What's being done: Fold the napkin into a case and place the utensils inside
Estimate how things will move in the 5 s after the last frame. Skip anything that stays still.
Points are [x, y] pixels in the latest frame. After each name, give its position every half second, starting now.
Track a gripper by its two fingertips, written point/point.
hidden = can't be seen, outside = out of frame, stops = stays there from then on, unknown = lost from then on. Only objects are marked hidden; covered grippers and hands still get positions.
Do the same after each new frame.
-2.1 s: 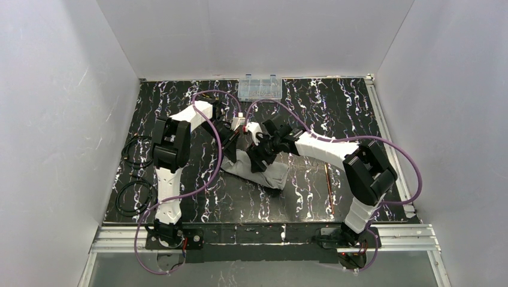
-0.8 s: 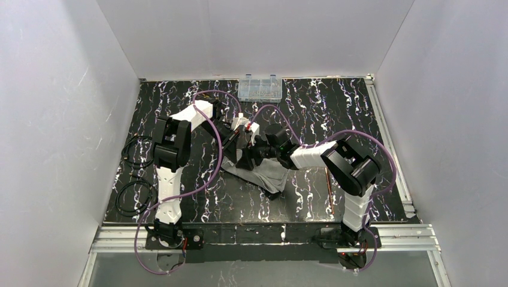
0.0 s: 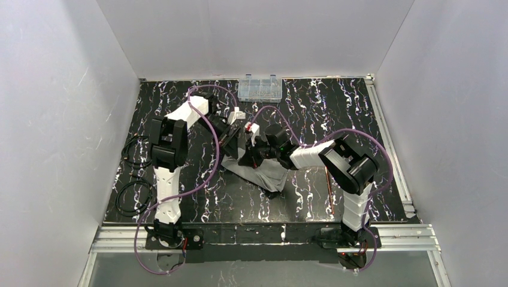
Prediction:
grey cloth napkin: [258, 170] [258, 172] [259, 174] [259, 175] [259, 176] [260, 177] [261, 174] [260, 168] [265, 171] [263, 179] [261, 182]
left gripper: [233, 158]/[237, 156] [225, 143]/[233, 144] [231, 152]/[237, 153] [233, 158]/[239, 158] [233, 160]/[239, 160] [232, 162]/[237, 162] [231, 163]/[236, 163] [232, 161]/[237, 161] [230, 156]/[236, 157] [229, 161]/[235, 162] [229, 171]/[233, 172]
right gripper: [239, 164]/[252, 167] [241, 170]/[252, 172] [243, 174]/[253, 176] [244, 176]/[253, 177] [244, 176]/[253, 178] [246, 177]/[255, 180] [247, 170]/[256, 173] [248, 165]/[256, 167] [252, 167]/[259, 169] [250, 174]/[257, 178] [250, 179]/[257, 183]

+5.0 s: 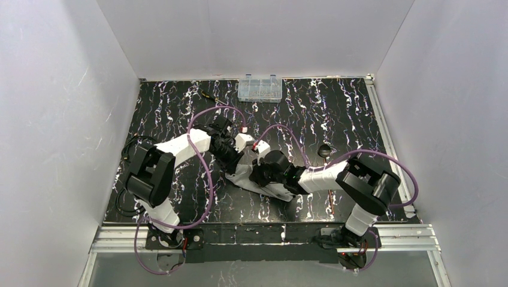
left gripper: [229, 172]/[233, 173] [226, 173]/[231, 174] [224, 173]/[228, 174] [223, 173]/[228, 174] [222, 173]/[227, 174] [223, 165]/[230, 164] [224, 157]/[233, 154] [225, 152]/[235, 147] [225, 164]/[232, 160] [224, 174]/[230, 172] [222, 173]/[227, 172]
right gripper: [250, 179]/[257, 183] [246, 179]/[255, 182] [243, 179]/[252, 180] [242, 180]/[252, 182] [241, 181]/[252, 183] [242, 183]/[252, 185] [242, 186]/[252, 188] stops

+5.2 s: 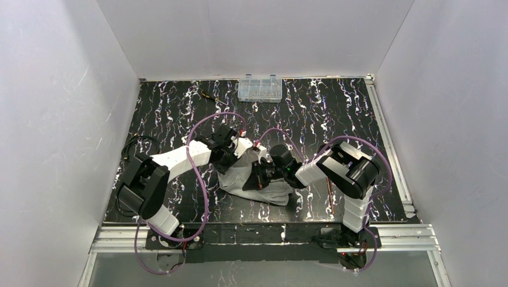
right gripper: [243, 189]/[252, 190] [243, 186]/[251, 184] [242, 186]/[250, 184] [243, 178]/[251, 176] [241, 182]/[249, 179] [238, 180]/[245, 176] [234, 178]/[242, 175] [231, 177]/[240, 174] [232, 179]/[241, 177] [236, 183]/[246, 181] [239, 184]/[248, 181]

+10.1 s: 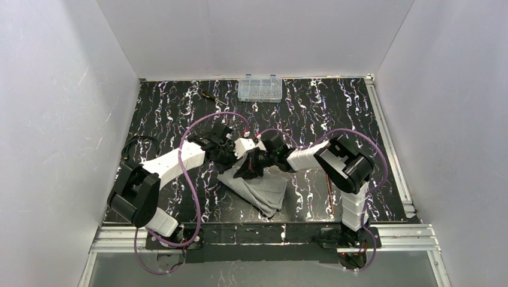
left gripper: [222, 172]/[227, 170] [223, 172]/[227, 171] [223, 173]/[228, 171] [223, 173]/[227, 171] [223, 174]/[228, 172] [224, 176]/[230, 174] [223, 176]/[228, 175] [222, 175]/[227, 173] [223, 174]/[229, 172] [209, 160]/[218, 158] [212, 176]/[216, 172]
right gripper: [233, 177]/[244, 178] [234, 177]/[245, 178] [234, 177]/[245, 178] [233, 175]/[244, 176] [232, 174]/[243, 175] [234, 173]/[244, 174] [236, 172]/[245, 174] [240, 174]/[250, 175] [249, 180]/[259, 178] [239, 167]/[254, 168] [238, 173]/[252, 171]

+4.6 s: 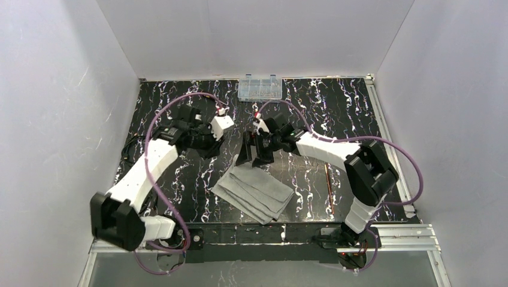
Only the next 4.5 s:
left gripper: [206, 157]/[216, 155] [213, 181]/[216, 176] [216, 191]/[217, 185] [217, 195]/[220, 188] [218, 193]/[221, 187] [219, 191]/[223, 185] [220, 188]/[225, 182] [223, 189]/[229, 183] [226, 188]/[232, 182] [235, 176]/[241, 171]
right gripper: [237, 165]/[253, 166] [239, 175]/[252, 173] [233, 176]/[244, 174] [226, 175]/[238, 171] [234, 177]/[247, 173] [248, 182]/[259, 179] [262, 187]/[272, 184] [269, 187]/[277, 188] [268, 190]/[277, 190] [269, 194]/[278, 194]

